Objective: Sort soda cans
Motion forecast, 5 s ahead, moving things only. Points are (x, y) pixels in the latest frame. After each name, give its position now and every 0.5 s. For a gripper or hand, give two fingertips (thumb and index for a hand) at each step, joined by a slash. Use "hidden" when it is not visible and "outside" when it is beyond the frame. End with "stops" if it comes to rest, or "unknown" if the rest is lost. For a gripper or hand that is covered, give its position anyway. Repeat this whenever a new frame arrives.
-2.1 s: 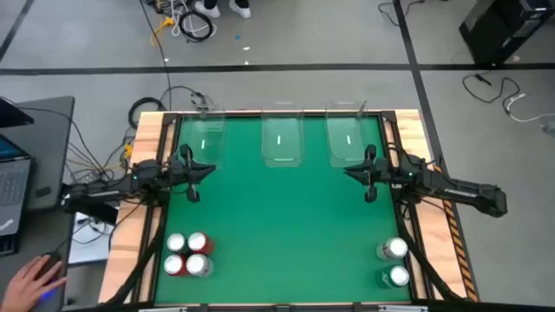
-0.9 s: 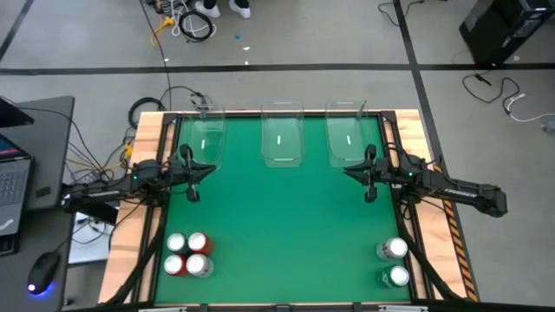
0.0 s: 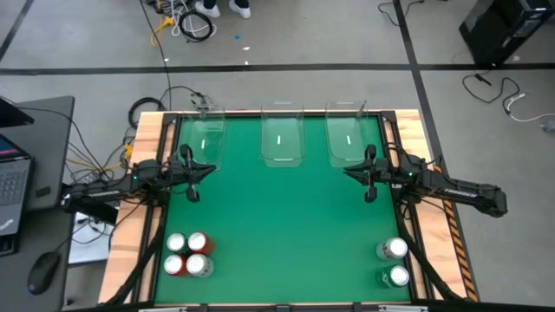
robot's right gripper: (343, 172)/(343, 169) (349, 164)/(349, 161) (347, 163)/(347, 161) (341, 174)/(341, 172) (346, 203)/(346, 198) (360, 226)/(362, 220) (386, 245)/(397, 234) (394, 251)/(407, 239) (390, 257)/(405, 243) (393, 252)/(408, 238) (387, 252)/(404, 235)

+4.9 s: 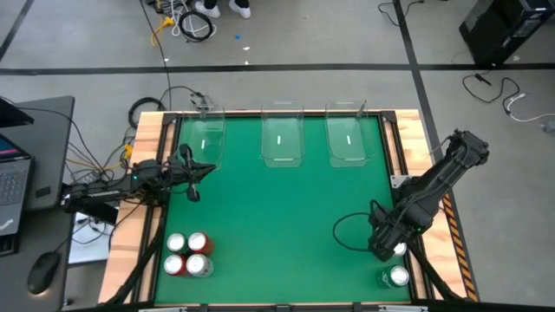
silver soda can: (392, 250) hidden hidden hidden hidden hidden hidden (361, 209) (343, 146) (343, 115) (343, 116)
robot's right gripper: (388, 252)/(404, 236) (388, 254)/(402, 234) (388, 257)/(398, 237) (389, 256)/(400, 236) (391, 259)/(403, 238) (391, 259)/(401, 243) (373, 246)/(382, 230) (352, 215)/(361, 199) (340, 153)/(352, 140) (335, 120)/(346, 109) (338, 121)/(349, 111)

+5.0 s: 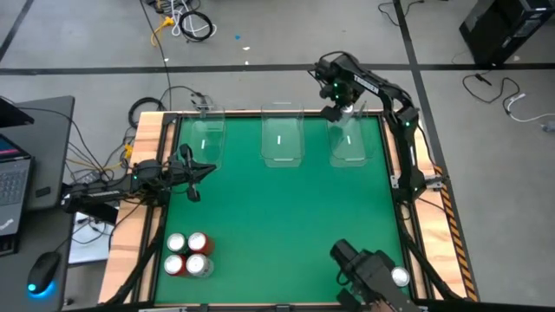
hand on the right: (369, 302)/(385, 277) (364, 300)/(383, 273) (361, 302)/(388, 270) (361, 302)/(388, 269) (357, 301)/(386, 264) outside outside outside outside outside outside
robot's left gripper: (216, 167)/(216, 168) (216, 167)/(216, 168) (216, 167)/(217, 169) (217, 168)/(217, 169) (217, 168)/(217, 169) (216, 172)/(216, 174) (216, 176)/(216, 176) (224, 175)/(224, 175) (229, 181)/(229, 181) stops
robot's right gripper: (338, 121)/(349, 111) (337, 123)/(347, 113) (333, 123)/(344, 112) (333, 121)/(343, 111) (330, 116)/(341, 103) (319, 99)/(330, 84) (303, 94)/(310, 83) (284, 99)/(284, 99) (262, 123)/(262, 123) (263, 133)/(263, 133) (281, 142)/(282, 141)

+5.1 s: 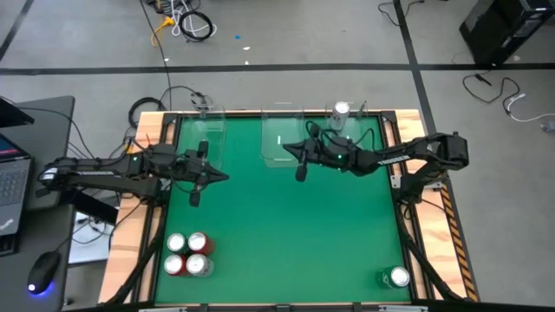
robot's left gripper: (230, 178)/(230, 178) (230, 175)/(230, 176) (230, 175)/(230, 176) (231, 175)/(231, 175) (238, 177)/(238, 178) (236, 183)/(235, 186) (231, 200)/(230, 204) (224, 233)/(224, 239) (206, 240)/(212, 250) (195, 231)/(205, 245) (191, 233)/(203, 248)
robot's right gripper: (283, 146)/(284, 144) (292, 148)/(292, 148) (303, 153)/(304, 153) (309, 153)/(310, 153) (307, 149)/(308, 148) (305, 150)/(305, 149) (303, 155)/(306, 149) stops

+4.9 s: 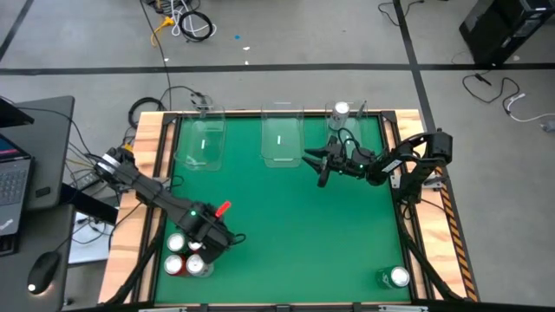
red soda can: (201, 244) (201, 244) (202, 243) (203, 243) (203, 246) (204, 247) (203, 248) (206, 238) (209, 226) (217, 207) (228, 183)
robot's left gripper: (191, 232)/(202, 247) (193, 234)/(204, 250) (196, 232)/(206, 249) (202, 229)/(213, 246) (199, 234)/(210, 251) (200, 235)/(212, 251) (198, 237)/(209, 254) (199, 238)/(207, 255) (206, 216)/(213, 233) (210, 193)/(214, 211) (225, 170)/(233, 186)

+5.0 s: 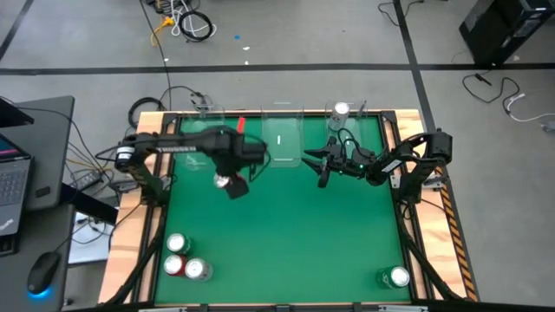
red soda can: (228, 183) (217, 149) (208, 122) (207, 121) (210, 127) stops
robot's left gripper: (225, 170)/(233, 186) (220, 132)/(232, 145) (198, 106)/(211, 118) (202, 112)/(212, 124) (204, 118)/(214, 129) (205, 118)/(214, 129) (203, 114)/(214, 128) (205, 109)/(216, 122) (228, 92)/(238, 105) (253, 119)/(254, 119) (257, 125)/(257, 125)

